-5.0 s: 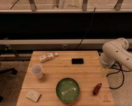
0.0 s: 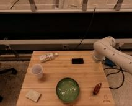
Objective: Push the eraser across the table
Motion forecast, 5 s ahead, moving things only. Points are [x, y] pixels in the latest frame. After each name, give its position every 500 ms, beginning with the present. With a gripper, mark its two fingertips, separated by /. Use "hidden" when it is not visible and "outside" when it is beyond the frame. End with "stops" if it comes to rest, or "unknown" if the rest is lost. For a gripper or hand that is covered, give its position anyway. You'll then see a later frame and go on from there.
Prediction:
robot's right gripper: [95, 70]/[91, 57] [94, 70]/[90, 57] [93, 69]/[90, 56] [92, 69]/[89, 56] [92, 69]/[88, 56] [90, 68]/[87, 57] [89, 66]/[87, 59] [87, 63]/[87, 61] [86, 63]/[86, 62] [86, 63]/[85, 62] [85, 63]/[85, 62]

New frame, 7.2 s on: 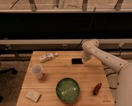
black rectangular eraser: [78, 61] [77, 61] [77, 61] [77, 61] [77, 61] [77, 61] [77, 61] [76, 61] [75, 61] [75, 61] [74, 61]
robot's right gripper: [83, 63]/[82, 62] [83, 62]/[82, 61] [84, 62]/[84, 61] [86, 61]/[85, 60] [86, 62]/[86, 61] [84, 61]/[84, 60] [82, 61]/[82, 60] [82, 61]/[81, 60] [80, 61]/[80, 60] [80, 61]/[79, 60] [79, 61]/[79, 60]

